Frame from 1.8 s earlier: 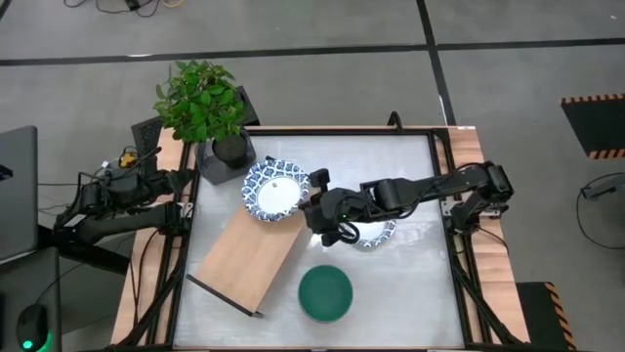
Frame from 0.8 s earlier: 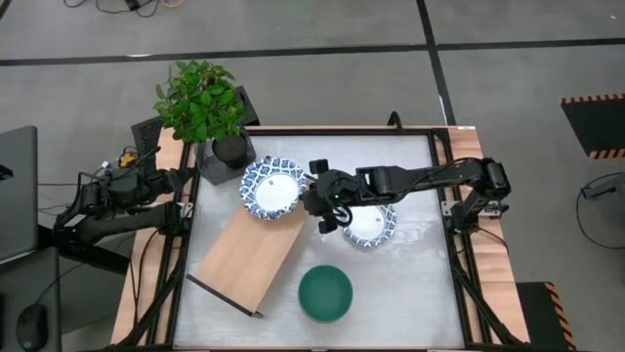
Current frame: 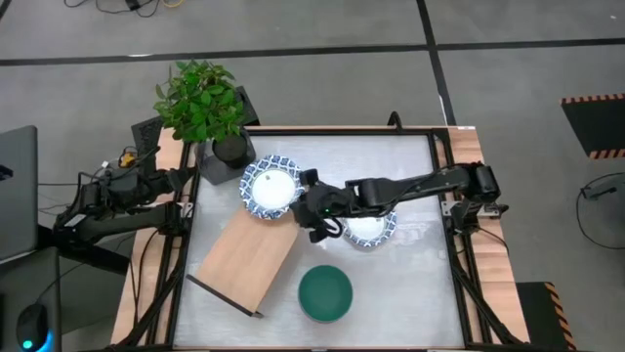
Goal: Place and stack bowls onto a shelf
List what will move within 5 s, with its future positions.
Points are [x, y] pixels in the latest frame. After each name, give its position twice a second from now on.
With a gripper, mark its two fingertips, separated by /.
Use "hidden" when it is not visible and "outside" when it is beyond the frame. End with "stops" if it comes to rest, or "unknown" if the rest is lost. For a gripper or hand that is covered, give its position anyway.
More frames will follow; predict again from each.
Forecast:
blue-and-white patterned bowl: [368, 219] [368, 219] [368, 219] [368, 218] [366, 220] [364, 179] [323, 158] [279, 182] [272, 180] [272, 177] [271, 173]
robot's right gripper: [290, 207]/[290, 206] [348, 205]/[348, 202] [367, 243]/[368, 231] [369, 249]/[371, 236] [371, 240]/[371, 239] [369, 203]/[369, 203] [326, 184]/[326, 183] [302, 200]/[302, 199] [295, 197]/[295, 197] [295, 188]/[295, 188] [294, 185]/[292, 177]

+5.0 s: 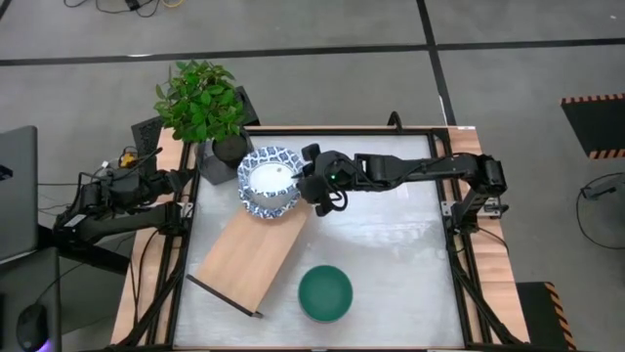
green bowl: [325, 293] [325, 293] [325, 293] [325, 293] [325, 293] [325, 293] [325, 293] [325, 293] [326, 293] [324, 289] [305, 271]
robot's left gripper: [190, 170]/[196, 170] [190, 170]/[196, 170] [191, 170]/[196, 170] [192, 172]/[197, 172] [197, 181]/[200, 180] [198, 184]/[201, 184] stops
robot's right gripper: [294, 185]/[292, 177] [295, 193]/[291, 176] [316, 206]/[313, 189] [351, 249]/[352, 234] [365, 271]/[366, 256] [342, 261]/[348, 247] [322, 261]/[327, 246] [324, 271]/[329, 255] [330, 275]/[334, 262] [333, 267]/[333, 267] [331, 258]/[332, 258]

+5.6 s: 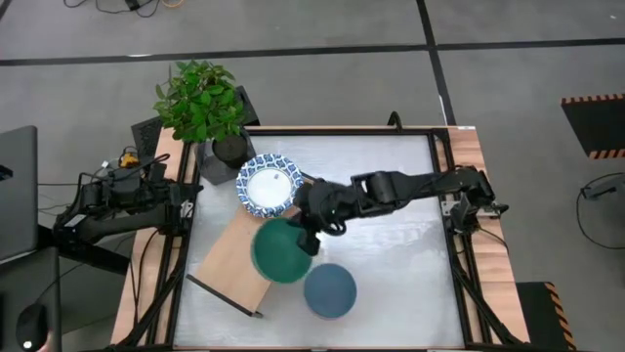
green bowl: [281, 250] [256, 248] [254, 254] [254, 259] [252, 257] [244, 258] stops
robot's right gripper: [288, 223]/[289, 222] [255, 227]/[255, 226] [260, 227]/[260, 226] [259, 234]/[259, 233] [258, 233]/[259, 231] [254, 237]/[256, 228] [254, 218]/[258, 205] [273, 185]/[274, 183] [286, 190]/[287, 188] [289, 192]/[290, 190] [293, 200]/[293, 199]

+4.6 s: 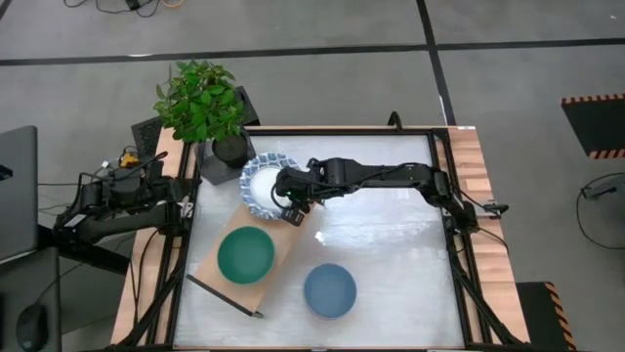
robot's right gripper: [293, 195]/[294, 193] [293, 198]/[293, 197] [328, 238]/[330, 232] [330, 267]/[333, 253] [333, 264]/[335, 250] [334, 272]/[335, 259] [336, 268]/[337, 262] [336, 262]/[336, 261] stops

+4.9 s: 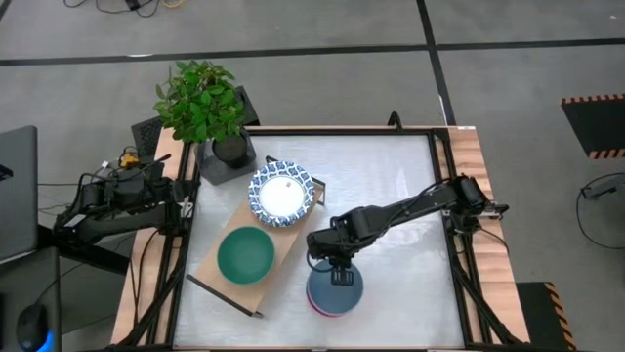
blue bowl: [335, 286] [335, 287] [332, 283] [332, 281] [331, 277] [331, 274] [331, 274] [333, 274] [332, 270] stops
pink bowl: [332, 291] [333, 292] [331, 288] hidden hidden hidden hidden hidden hidden [330, 271] [330, 271]
robot's right gripper: [333, 261]/[333, 259] [333, 264]/[333, 262] [331, 259]/[331, 256] [330, 260]/[330, 250] [332, 254]/[332, 247] [336, 250]/[337, 238] [334, 252]/[335, 242] [335, 248]/[335, 248] [330, 246]/[330, 246] [332, 250]/[333, 240] [339, 246]/[339, 241]

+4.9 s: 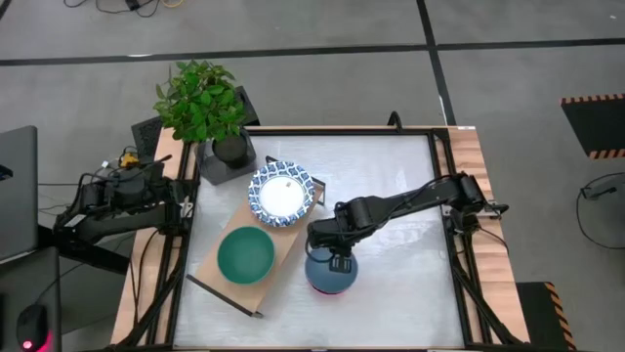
blue bowl: [331, 268] [334, 269] [289, 246] [260, 247] [256, 250] [254, 251] [252, 253] stops
robot's right gripper: [336, 247]/[336, 240] [339, 244]/[339, 243] [293, 218]/[293, 217] [264, 218]/[265, 218] [262, 224]/[263, 224] [260, 230]/[260, 228] [255, 227]/[255, 223] [252, 225]/[254, 213] [247, 219]/[247, 219] [243, 231]/[243, 230] [238, 229]/[238, 229]

